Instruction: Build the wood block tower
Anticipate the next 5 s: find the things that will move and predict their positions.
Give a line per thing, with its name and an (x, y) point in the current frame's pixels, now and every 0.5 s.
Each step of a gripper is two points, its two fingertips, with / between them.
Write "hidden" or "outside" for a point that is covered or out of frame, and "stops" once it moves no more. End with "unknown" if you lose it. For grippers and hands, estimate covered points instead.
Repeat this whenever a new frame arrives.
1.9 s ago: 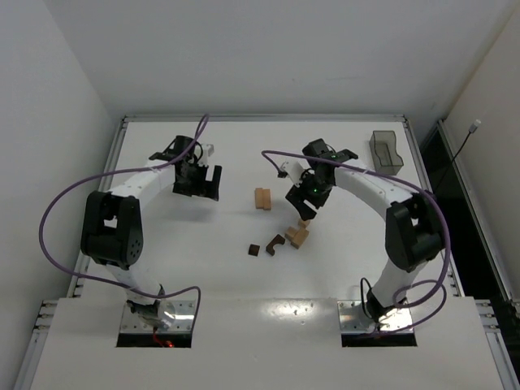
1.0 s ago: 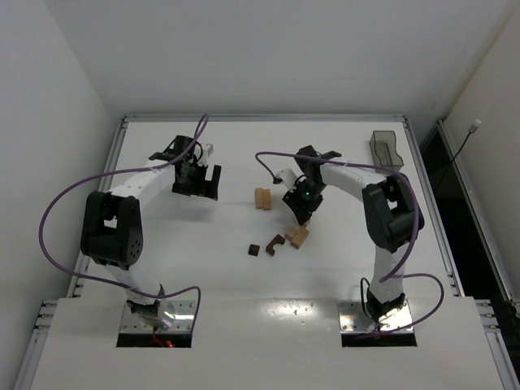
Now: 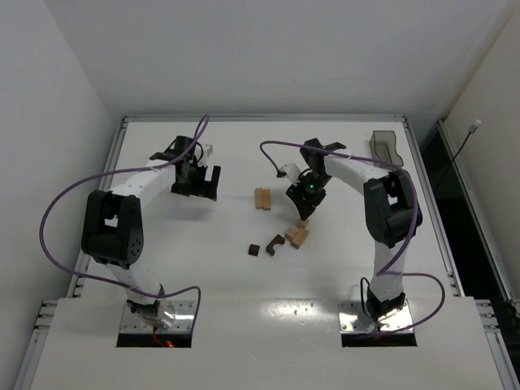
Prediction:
small light wood cube: (303, 223) (303, 223) (303, 223) (305, 222) (297, 198) (287, 171) hidden hidden hidden hidden hidden
robot's left gripper: (193, 195)/(217, 199) (193, 197)/(217, 200) (194, 197)/(217, 200) (193, 196)/(217, 199) (195, 194)/(218, 198) (177, 186)/(201, 188) (172, 185)/(197, 186) (165, 185)/(190, 184) stops
robot's right gripper: (303, 219)/(307, 213) (302, 222)/(306, 215) (299, 224)/(303, 217) (301, 224)/(304, 220) (297, 194)/(299, 189) (281, 181)/(282, 176) (269, 190)/(269, 185) (265, 191)/(265, 186) stops

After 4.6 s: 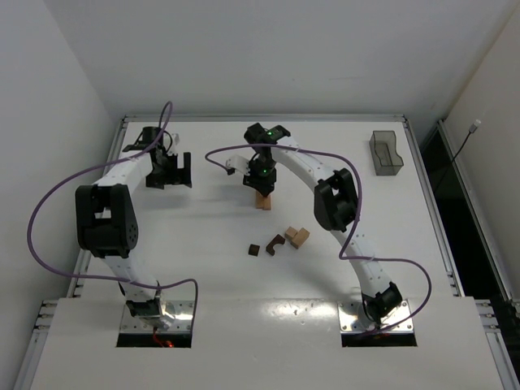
small light wood cube: (291, 233) (291, 233) (291, 233) (291, 233) (291, 233) (291, 233) (291, 233) (290, 234) (287, 228) (279, 214) (269, 207)
robot's right gripper: (264, 194)/(264, 189) (263, 194)/(264, 188) (261, 199)/(263, 183) (289, 170)/(292, 156) (285, 226)/(285, 217) (286, 231)/(290, 223) (286, 233)/(291, 225) (287, 240)/(291, 233) (289, 237)/(292, 233) (278, 211)/(278, 206) (267, 211)/(269, 207)

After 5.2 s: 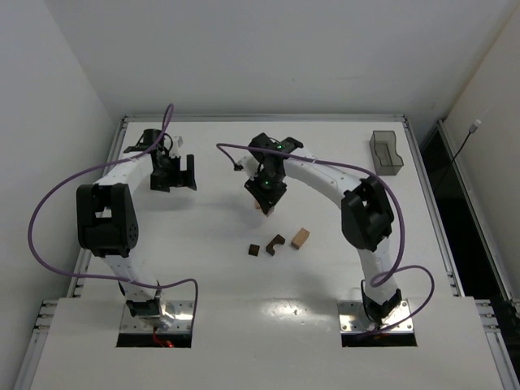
small light wood cube: (268, 210) (267, 194) (260, 200) (258, 200) (260, 200) stops
robot's right gripper: (266, 210)/(269, 207) (265, 195)/(270, 193) (257, 201)/(262, 199) (255, 201)/(260, 200) (256, 203)/(261, 202) (260, 199)/(265, 198) (259, 202)/(265, 202) (260, 202)/(265, 201) stops

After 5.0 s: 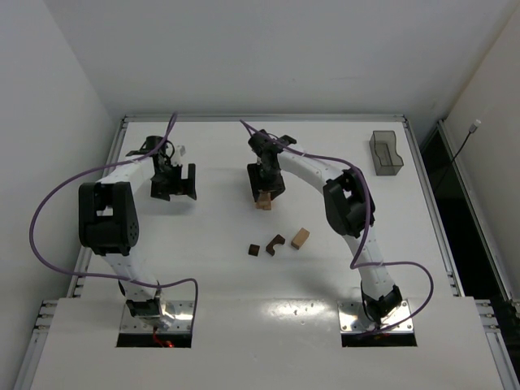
light wood rectangular block: (300, 238) (300, 238) (300, 238) (300, 238) (300, 238) (300, 238) (300, 238) (301, 239) (299, 234) (270, 167) (272, 171)
robot's left gripper: (173, 199)/(197, 198) (173, 199)/(197, 198) (179, 202)/(203, 206) (199, 203)/(220, 212) (202, 198)/(224, 207) (203, 197)/(225, 205) (203, 197)/(225, 206) (205, 198)/(227, 203) (198, 198)/(221, 204) (188, 207)/(212, 208) (184, 203)/(209, 205)
robot's right gripper: (257, 200)/(268, 199) (256, 196)/(268, 192) (303, 197)/(322, 176) (312, 231)/(308, 207) (311, 252)/(301, 236) (305, 240)/(294, 225) (304, 241)/(294, 229) (304, 242)/(300, 237) (303, 240)/(300, 235) (276, 176)/(279, 171) (270, 175)/(275, 175)

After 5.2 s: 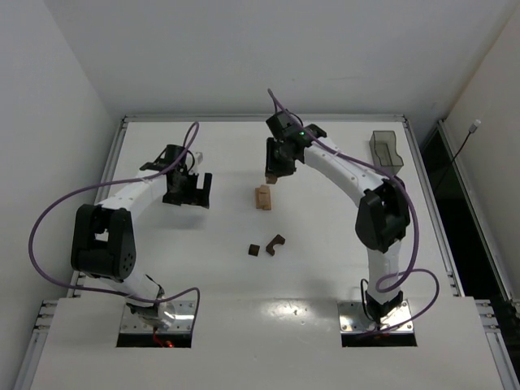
light wood rectangular block: (271, 175) (267, 181) (264, 187) stops
robot's left gripper: (184, 204)/(209, 207) (184, 207)/(209, 209) (181, 208)/(206, 209) (180, 207)/(205, 208) (180, 208)/(205, 208) (179, 208)/(203, 208) (180, 208)/(204, 208) (180, 206)/(204, 207) (178, 206)/(203, 207) (172, 208)/(198, 208) (166, 203)/(193, 203)
robot's right gripper: (268, 175)/(273, 175) (263, 180)/(268, 181) (260, 188)/(265, 188) (261, 189)/(266, 190) (260, 191)/(265, 191) (258, 191)/(267, 191) (259, 191)/(272, 190) (284, 202)/(287, 200) (287, 235)/(288, 228) (285, 228)/(289, 227) (280, 251)/(291, 249)

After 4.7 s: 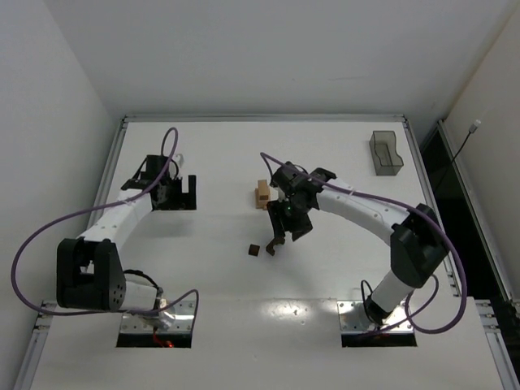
dark wood arch block: (275, 245) (275, 245) (275, 245) (275, 245) (275, 245) (284, 245) (294, 243) (295, 243) (295, 243) (297, 242) (291, 217)
robot's left gripper: (170, 207)/(196, 207) (164, 204)/(191, 203) (163, 204)/(191, 203) (164, 204)/(191, 203) (164, 204)/(191, 204) (165, 205)/(192, 204) (167, 206)/(193, 205) (167, 207)/(194, 207) (167, 207)/(193, 207) (168, 208)/(194, 207) (189, 206)/(211, 209)
robot's right gripper: (277, 242)/(289, 239) (273, 246)/(285, 244) (263, 236)/(275, 236) (267, 239)/(277, 240) (273, 245)/(281, 247) (282, 245)/(289, 247) (296, 235)/(307, 238) (290, 234)/(300, 237) (290, 241)/(298, 244) (293, 242)/(294, 242) (287, 214)/(288, 214)

